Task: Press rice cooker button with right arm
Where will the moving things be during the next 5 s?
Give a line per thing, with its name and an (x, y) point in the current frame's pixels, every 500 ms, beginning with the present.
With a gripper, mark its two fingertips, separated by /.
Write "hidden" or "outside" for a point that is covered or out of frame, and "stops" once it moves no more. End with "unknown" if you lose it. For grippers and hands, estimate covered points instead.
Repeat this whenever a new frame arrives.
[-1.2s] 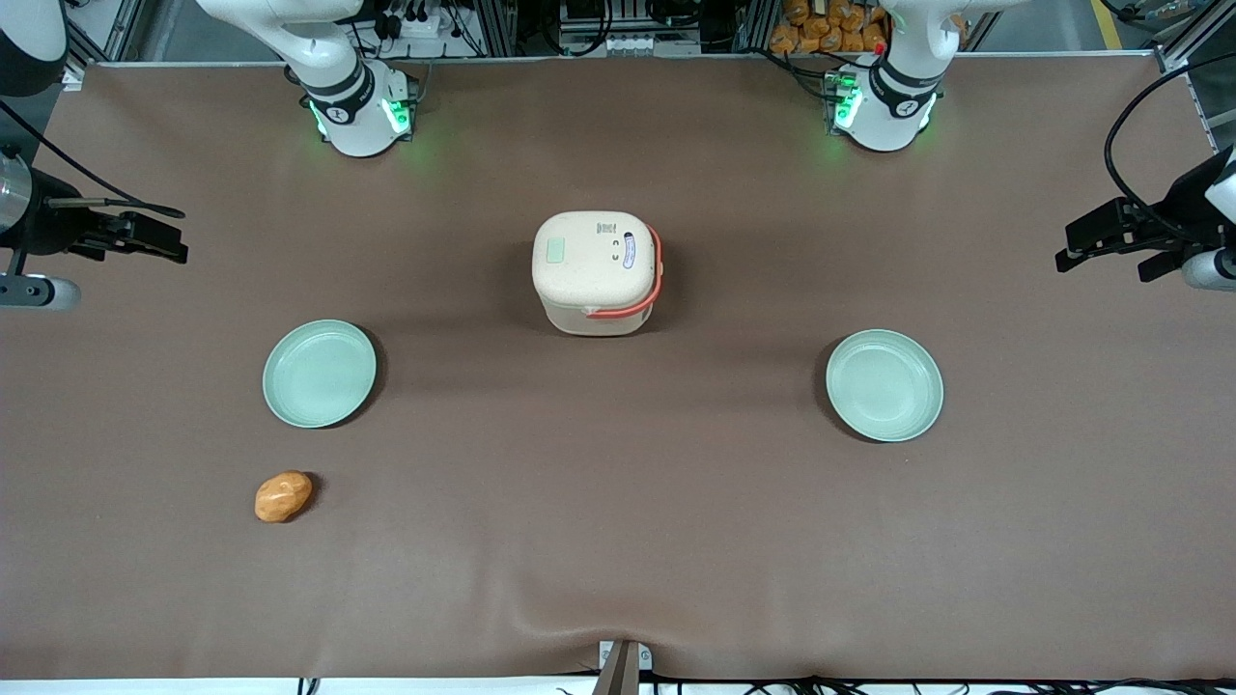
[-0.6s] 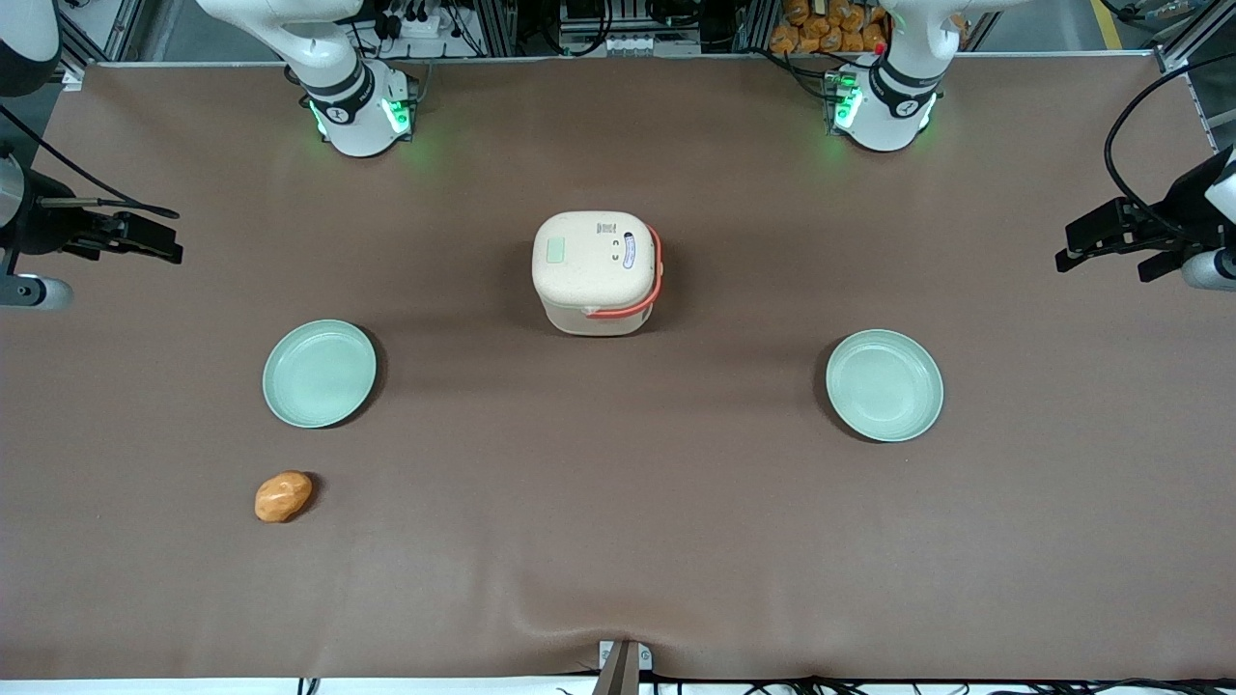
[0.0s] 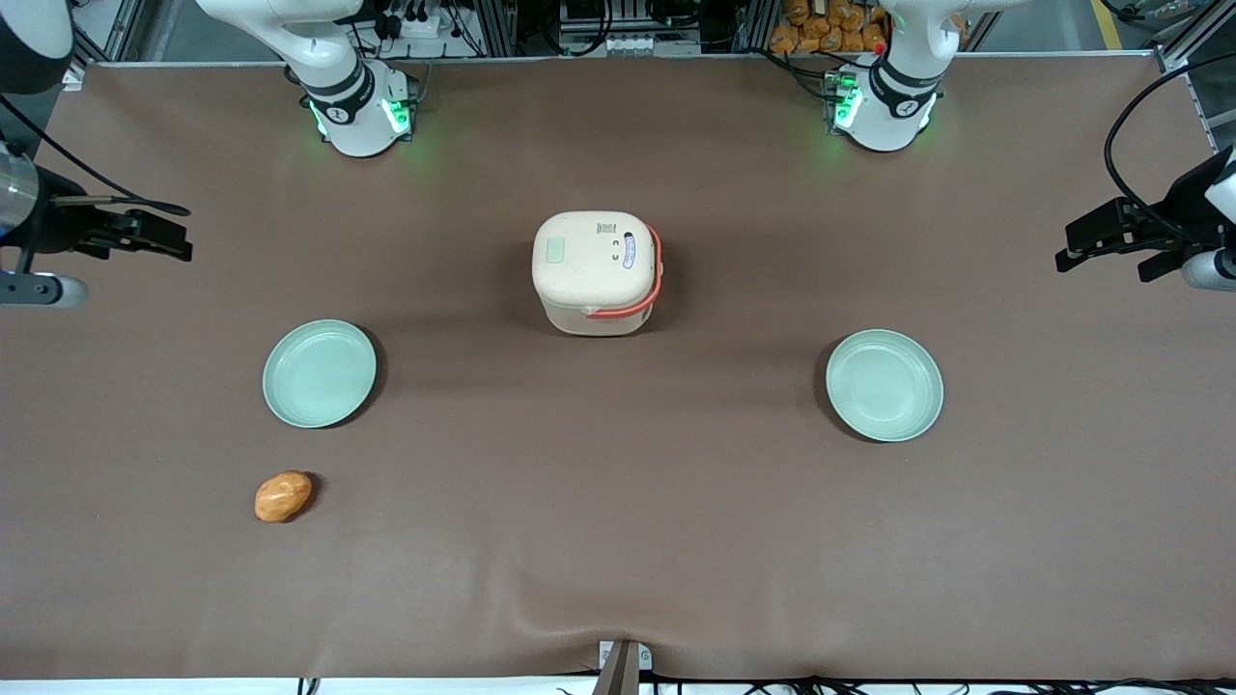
gripper: (112, 252)/(187, 253) (193, 244)/(270, 241) (376, 224)/(442, 217) (487, 247)/(499, 245) (532, 256)/(533, 256) (547, 247)/(548, 247) (551, 247)/(553, 247) (554, 249)/(556, 248) (555, 251)/(558, 250) (547, 254)/(573, 248) (531, 254)/(590, 239)

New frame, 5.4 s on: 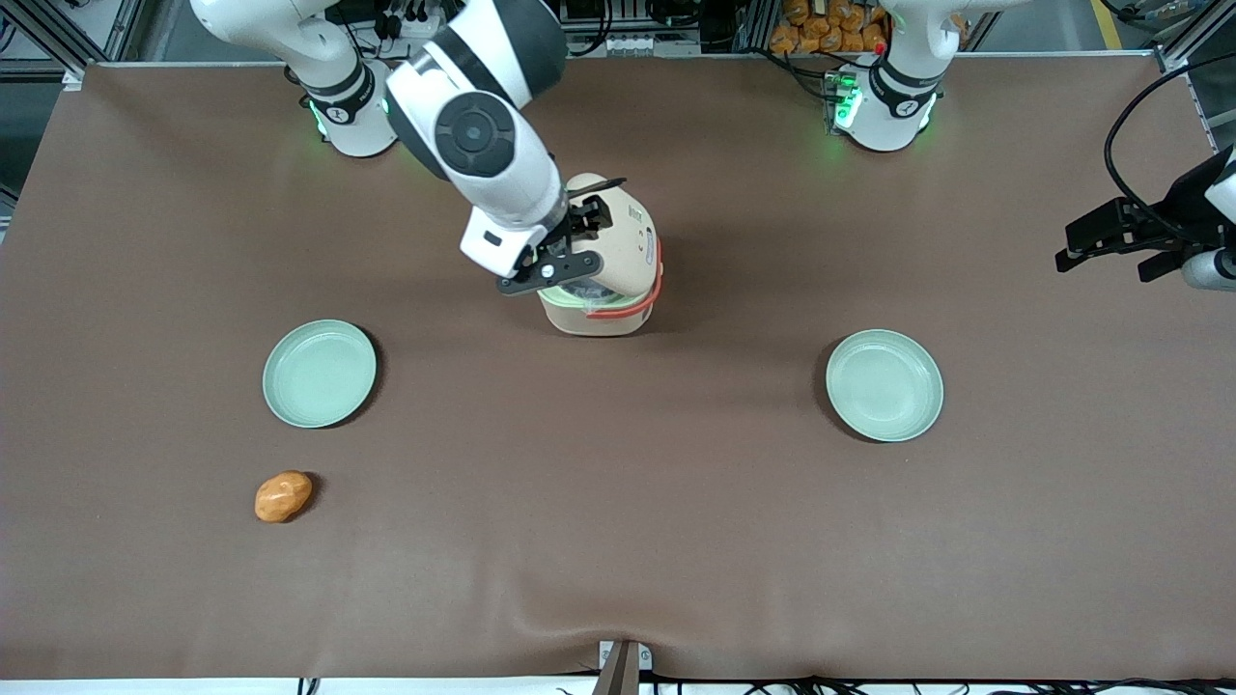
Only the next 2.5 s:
gripper: (532, 248)/(592, 232) (494, 242)/(558, 227) (343, 258)/(411, 256) (174, 270)/(251, 275) (94, 251)/(171, 257) (85, 232)/(161, 239)

